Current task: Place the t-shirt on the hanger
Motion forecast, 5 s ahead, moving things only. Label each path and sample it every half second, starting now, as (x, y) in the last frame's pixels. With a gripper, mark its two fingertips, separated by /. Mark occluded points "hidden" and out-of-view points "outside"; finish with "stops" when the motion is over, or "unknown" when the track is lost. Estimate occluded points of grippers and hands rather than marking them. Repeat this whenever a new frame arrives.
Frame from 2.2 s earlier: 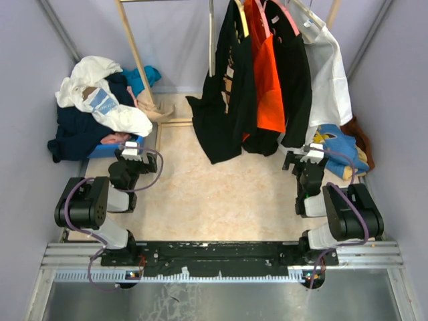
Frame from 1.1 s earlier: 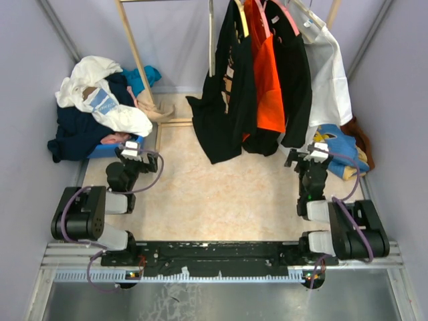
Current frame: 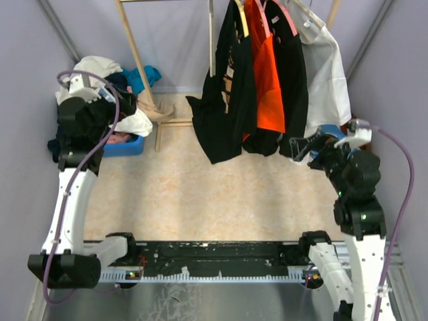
white printed t-shirt: (100, 96) (100, 96) (100, 96) (100, 96) (104, 98) (130, 123) (167, 163) (175, 169) (187, 174) (197, 179) (208, 185)
robot's left gripper: (115, 104)/(135, 95) (115, 119)/(133, 107) (102, 122)/(117, 112) (104, 123)/(104, 123) (117, 110)/(117, 110) (132, 98)/(132, 98) (171, 121)/(171, 121) (217, 174)/(217, 174) (262, 188)/(262, 188) (243, 193)/(257, 199) (194, 201)/(208, 204)
robot's right gripper: (292, 138)/(316, 143) (264, 156)/(282, 157) (257, 167)/(272, 166) (256, 170)/(270, 168) (254, 169)/(268, 168) (256, 162)/(269, 159) (258, 158)/(273, 156) (255, 174)/(270, 176) (274, 156)/(295, 157) (273, 160)/(295, 162) (226, 191)/(244, 187)

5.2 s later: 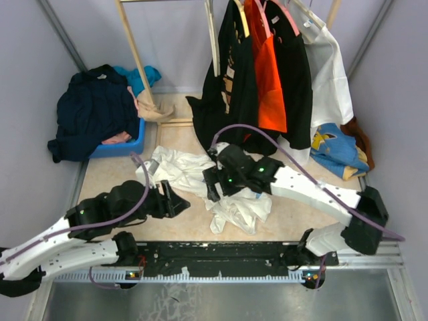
white printed t-shirt: (213, 187) (213, 188) (215, 187) (231, 189) (243, 192) (242, 193) (241, 193) (240, 193) (231, 191) (226, 184) (230, 183)
robot's left gripper: (178, 203)/(190, 204) (168, 208)/(180, 207) (168, 209)/(180, 208) (176, 210)/(189, 210) (195, 215)/(209, 218) (214, 219)/(229, 224) (220, 221)/(226, 224) (209, 223)/(209, 223) (191, 201)/(191, 201) (166, 166)/(166, 166) (207, 192)/(218, 197)
robot's right gripper: (209, 197)/(227, 187) (204, 200)/(216, 190) (210, 184)/(211, 184) (258, 152)/(258, 152) (290, 169)/(295, 171) (267, 170)/(284, 174) (245, 203)/(259, 201) (250, 202)/(257, 202) (253, 177)/(253, 177) (257, 140)/(258, 140) (244, 138)/(245, 138)

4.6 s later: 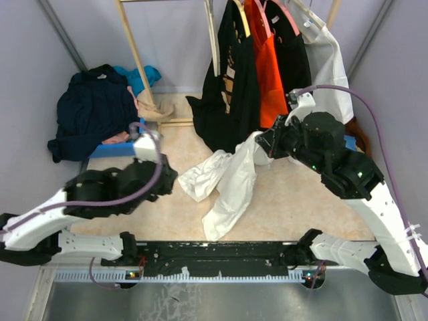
white printed t-shirt: (227, 181) (231, 184) (228, 177) (228, 176) (221, 174) (197, 171) (215, 155) (226, 188) (219, 198) (218, 192) (219, 193)
robot's left gripper: (173, 173)/(178, 174) (220, 195)/(232, 201) (229, 201)/(242, 205) (231, 199)/(231, 199) (190, 180)/(190, 180) (151, 137)/(151, 137) (135, 112)/(135, 112) (182, 179)/(182, 179) (179, 183)/(179, 183) (168, 173)/(172, 172) (165, 168)/(178, 166)
robot's right gripper: (256, 137)/(256, 137) (241, 137)/(241, 137) (236, 130)/(236, 130) (237, 130)/(238, 130) (248, 133)/(248, 132) (260, 113)/(260, 113) (269, 104)/(270, 104) (252, 160)/(252, 160) (250, 175)/(250, 175) (245, 169)/(248, 169) (239, 141)/(254, 138)

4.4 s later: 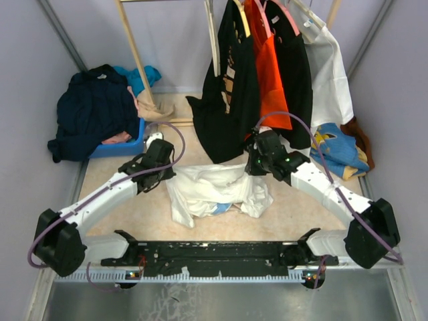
cream hanger: (213, 36) (213, 36) (213, 36) (213, 36) (212, 36) (212, 36) (211, 35) (209, 35) (202, 36) (192, 36) (181, 36)
grey hanger: (215, 35) (215, 35) (215, 35) (215, 35) (216, 35) (216, 35) (216, 35) (214, 35) (208, 35) (200, 35) (189, 35)
robot's left gripper: (169, 172)/(170, 172) (165, 172)/(177, 170) (167, 165)/(181, 163) (168, 172)/(182, 171) (167, 171)/(182, 171) (167, 171)/(181, 170) (165, 170)/(180, 169) (164, 169)/(179, 169) (162, 168)/(177, 168) stops
robot's right gripper: (246, 169)/(247, 169) (239, 153)/(254, 150) (231, 89)/(245, 86) (225, 62)/(236, 60) (218, 59)/(226, 57) (222, 52)/(228, 51) (223, 54)/(226, 54) (223, 51)/(226, 51) (213, 53)/(215, 52) (196, 57)/(204, 55) (201, 58)/(209, 55)

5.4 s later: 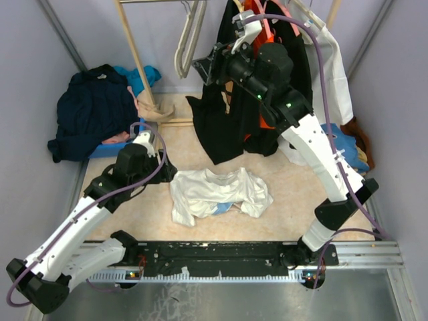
grey hanger: (191, 35) (183, 35) (186, 35) (184, 35) (184, 35) (185, 35) (184, 35) (185, 35) (183, 35) (187, 35) (187, 35)
robot's right gripper: (192, 62)/(209, 55) (178, 68)/(193, 62) (167, 70)/(181, 65) (154, 74)/(167, 67) (150, 64)/(159, 60) (153, 67)/(159, 64) (159, 65)/(163, 63) (158, 66)/(168, 61) (154, 62)/(161, 59) (156, 65)/(159, 64) (167, 64)/(170, 62)

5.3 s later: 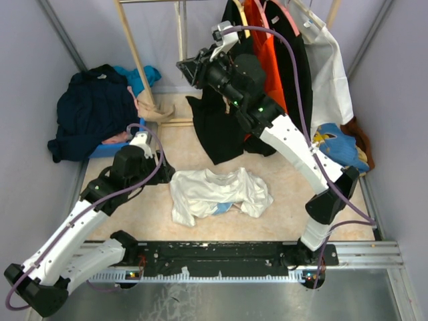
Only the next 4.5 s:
cream hanger: (180, 36) (183, 36) (186, 36) (183, 36) (180, 36) (182, 36) (177, 38) (190, 37) (206, 36) (206, 36)
grey hanger: (185, 35) (189, 35) (191, 35) (191, 35) (189, 35) (187, 35) (189, 35) (205, 33) (219, 32) (219, 32)
robot's right gripper: (177, 63)/(182, 61) (187, 61)/(194, 58) (192, 59)/(195, 57) (193, 60)/(198, 58) (171, 57)/(186, 51) (179, 69)/(182, 68) (194, 61)/(196, 61) (223, 56)/(225, 56) (223, 56)/(235, 55) (223, 56)/(238, 55)

